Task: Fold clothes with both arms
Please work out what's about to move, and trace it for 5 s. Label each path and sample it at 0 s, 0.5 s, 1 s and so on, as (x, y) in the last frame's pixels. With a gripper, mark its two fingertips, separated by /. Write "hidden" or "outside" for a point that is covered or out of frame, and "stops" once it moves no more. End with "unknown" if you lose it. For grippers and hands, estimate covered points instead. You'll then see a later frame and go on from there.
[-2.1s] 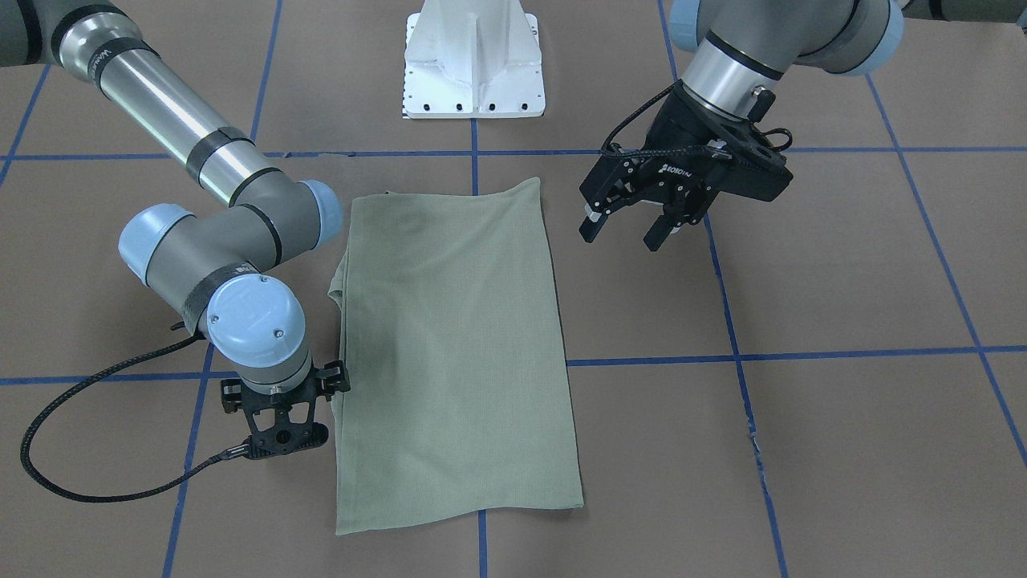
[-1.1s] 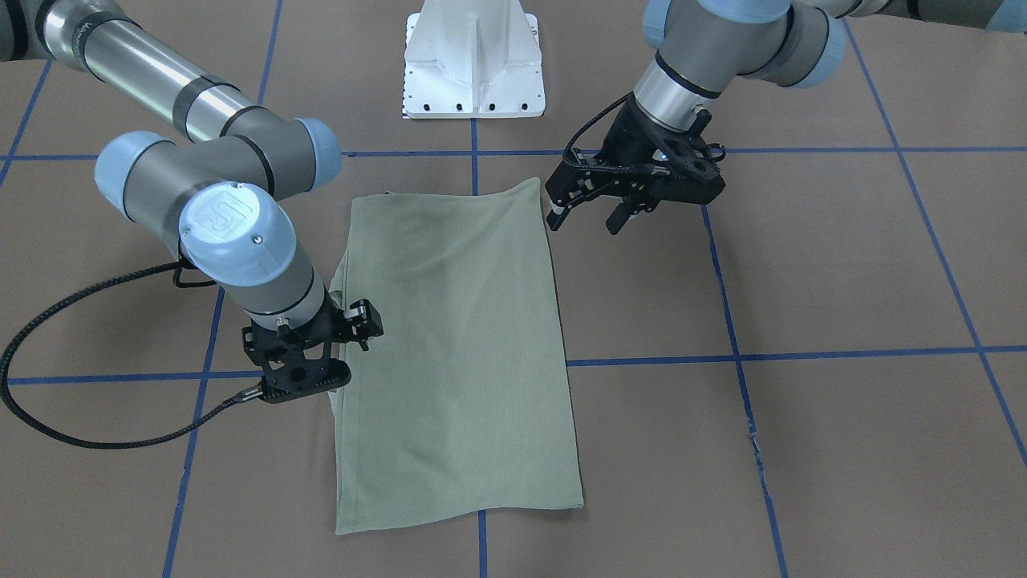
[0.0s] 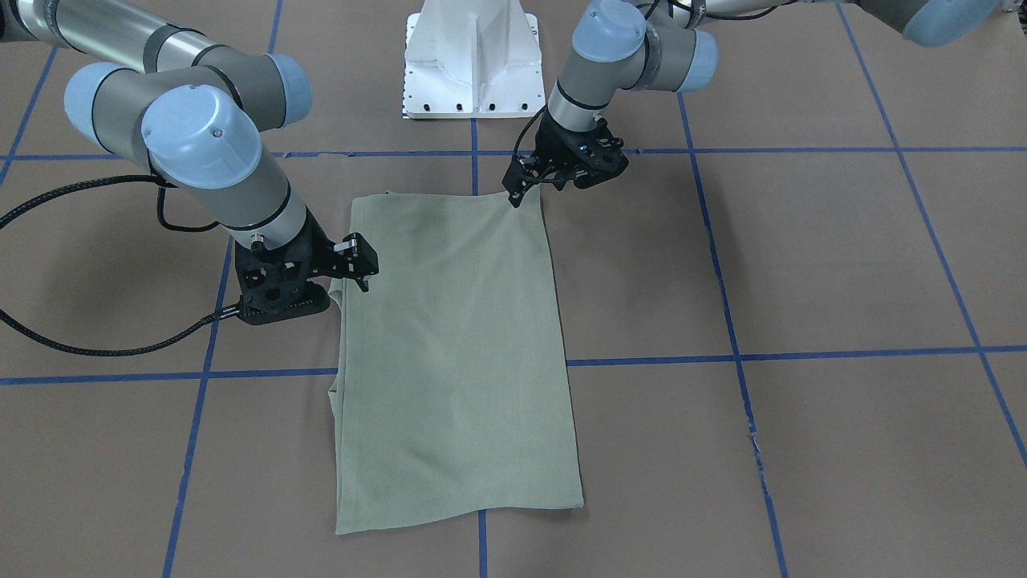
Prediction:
robot's left gripper: (554, 190)/(513, 205) (548, 188)/(512, 203) (544, 193)/(516, 206) (540, 197)/(518, 207) (538, 196)/(516, 206) (530, 197)/(516, 203) (525, 198)/(524, 199) (524, 195)/(523, 195) (519, 187)/(518, 187) stops
robot's right gripper: (362, 287)/(298, 300) (363, 288)/(299, 300) (363, 288)/(299, 300) (361, 289)/(297, 302) (360, 290)/(296, 303) (357, 292)/(292, 305) (351, 291)/(286, 302) (378, 272)/(320, 276) (403, 250)/(352, 242) (400, 228)/(352, 213) (396, 214)/(350, 197)

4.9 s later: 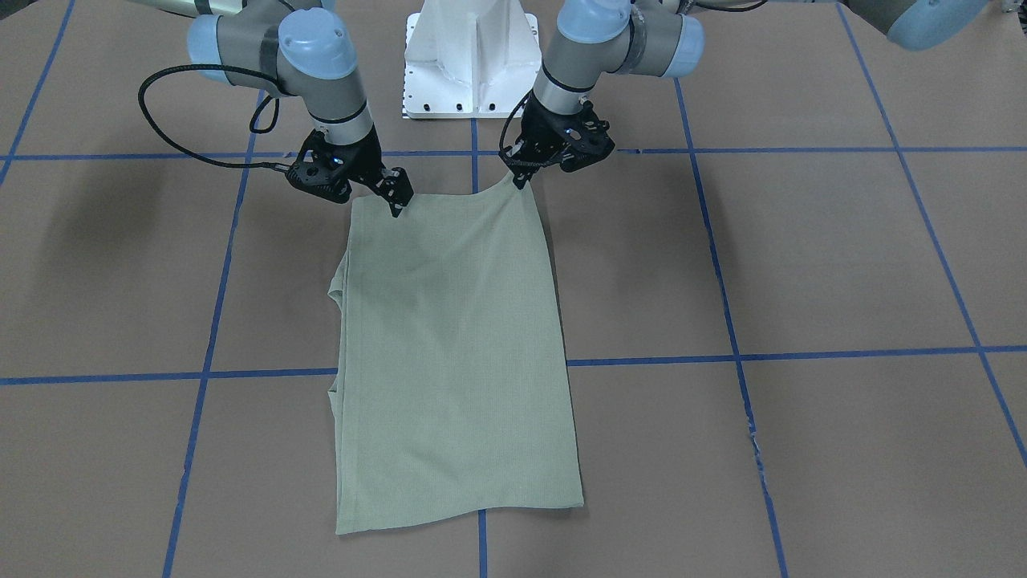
green folded shirt: (452, 356) (452, 356) (452, 356) (452, 356) (452, 356) (452, 355) (452, 354) (452, 353) (453, 342) (456, 307) (458, 272)
robot's left gripper: (518, 186)/(517, 187) (517, 186)/(516, 186) (517, 186)/(516, 186) (516, 185)/(515, 186) (516, 185)/(515, 186) (516, 185)/(515, 186) (515, 185)/(515, 185) (516, 185)/(515, 185) (515, 179)/(514, 180) (508, 160)/(507, 160) (500, 102)/(499, 103)
robot's right gripper: (396, 215)/(350, 198) (401, 211)/(356, 194) (403, 211)/(357, 196) (399, 213)/(354, 197) (399, 213)/(353, 197) (398, 213)/(354, 198) (386, 212)/(370, 206) (384, 209)/(379, 208) (390, 209)/(386, 208) (378, 181)/(374, 180) (388, 138)/(384, 137)

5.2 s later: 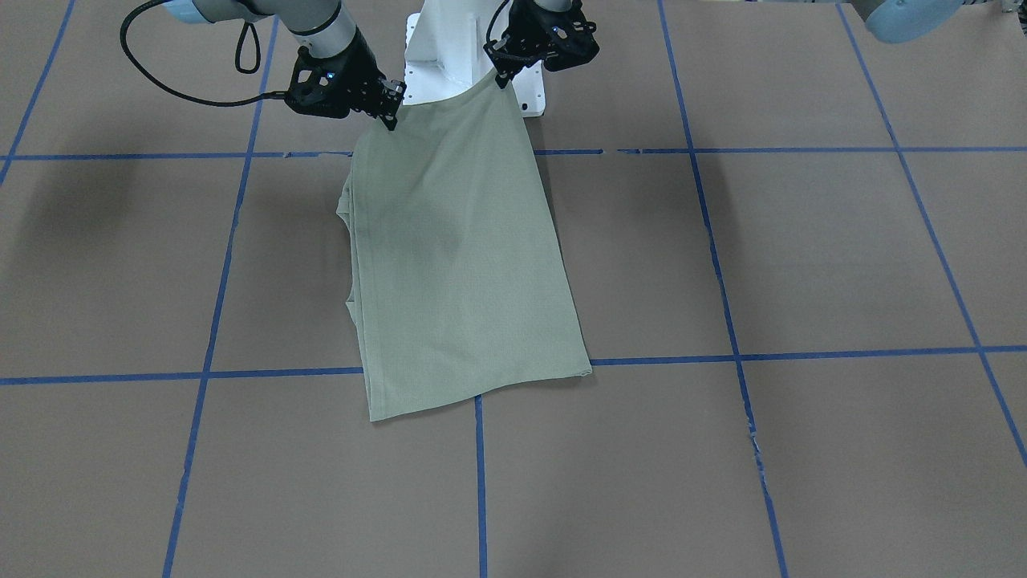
green folded shirt: (459, 257) (461, 272) (462, 287) (465, 301) (468, 314) stops
robot's left gripper: (500, 86)/(499, 86) (519, 123)/(518, 123) (523, 172)/(522, 172) (534, 221)/(533, 222) (534, 272)/(533, 273) (545, 308)/(544, 309) (546, 321)/(544, 322) (636, 386)/(608, 409) (694, 400)/(652, 432) (786, 410)/(740, 438) (807, 414)/(760, 441)
robot's right gripper: (393, 129)/(389, 128) (394, 150)/(390, 150) (402, 197)/(398, 196) (396, 256)/(392, 255) (407, 303)/(402, 301) (409, 331)/(405, 329) (407, 343)/(403, 341) (389, 399)/(355, 380) (403, 400)/(350, 376) (462, 336)/(404, 324) (484, 302)/(425, 300)

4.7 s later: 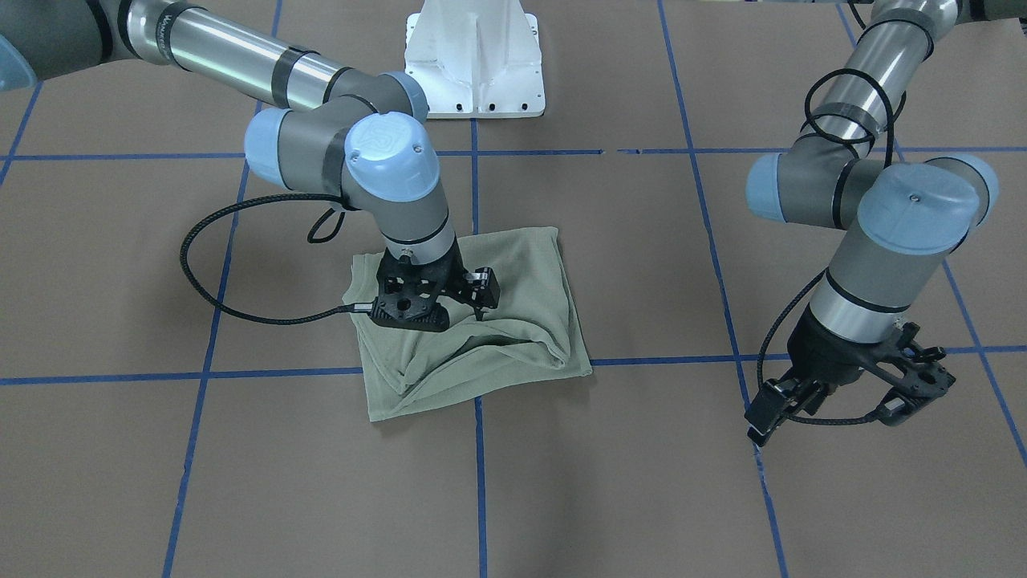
robot's left gripper: (800, 413)/(753, 440) (809, 414)/(762, 442) (817, 416)/(770, 444) (825, 418)/(779, 447) (837, 422)/(791, 452) (835, 420)/(785, 446) (956, 412)/(891, 418) outside/(1000, 376) outside outside outside
robot's right gripper: (474, 321)/(415, 313) (488, 299)/(430, 299) (497, 312)/(439, 316) (509, 342)/(451, 349) (528, 381)/(468, 390) (530, 403)/(465, 412) (398, 397)/(324, 405) (146, 389)/(60, 402) outside outside outside

